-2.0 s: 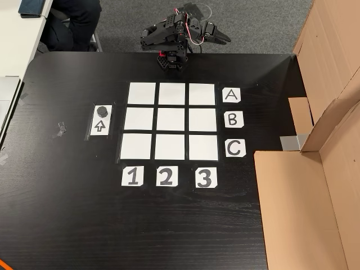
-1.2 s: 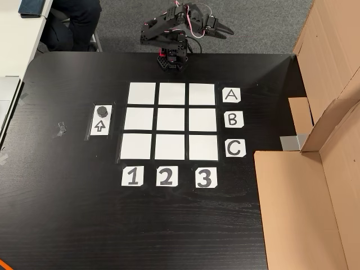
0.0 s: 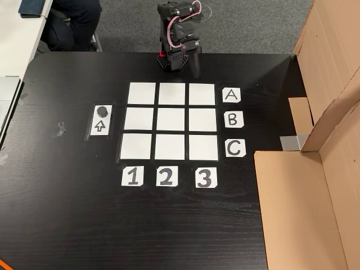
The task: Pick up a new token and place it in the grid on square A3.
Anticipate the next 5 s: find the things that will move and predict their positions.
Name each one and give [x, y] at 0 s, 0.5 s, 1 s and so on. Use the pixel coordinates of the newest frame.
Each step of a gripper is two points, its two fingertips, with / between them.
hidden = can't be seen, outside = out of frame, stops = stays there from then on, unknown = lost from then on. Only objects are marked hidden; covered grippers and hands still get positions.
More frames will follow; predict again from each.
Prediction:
gripper: [200, 77]/[199, 79] [142, 79]/[134, 81] [121, 79]/[109, 80] [116, 89]/[104, 91] [111, 99]/[99, 102] [109, 104]/[97, 107] [106, 107]/[94, 110] [106, 109]/[94, 112] [109, 111]/[97, 116] [110, 112]/[98, 116] [109, 113]/[101, 116]

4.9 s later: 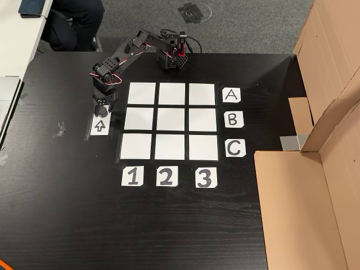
gripper: [109, 112]/[100, 116] [108, 112]/[101, 114] [107, 112]/[98, 115] [106, 110]/[94, 113] [105, 107]/[93, 110] [105, 107]/[97, 109] [105, 107]/[95, 109] [105, 109]/[93, 111] [107, 111]/[96, 114] [107, 111]/[99, 114] [107, 112]/[99, 114]

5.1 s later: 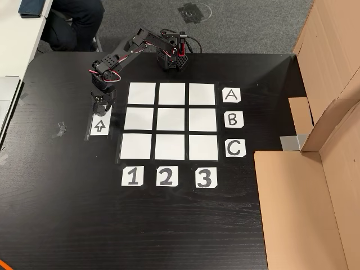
dark gray round token: [102, 111] [117, 113] [133, 115] [162, 105] [182, 92] [195, 84] [202, 94] stops
gripper: [107, 111]/[99, 114] [107, 112]/[100, 113] [134, 115]/[128, 118] [168, 105]/[165, 109] [185, 88]/[185, 92] [197, 81]/[198, 85] [203, 90]/[205, 94] [204, 90]/[206, 95] [203, 88]/[205, 93] [202, 88]/[206, 97] [205, 86]/[210, 96]

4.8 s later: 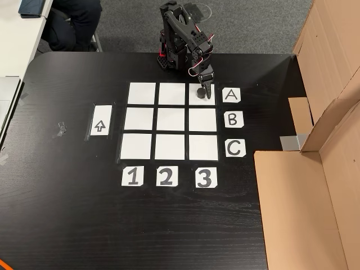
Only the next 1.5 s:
gripper: [203, 88]/[207, 97] [209, 86]/[214, 95] [229, 77]/[234, 81] [209, 63]/[209, 59]

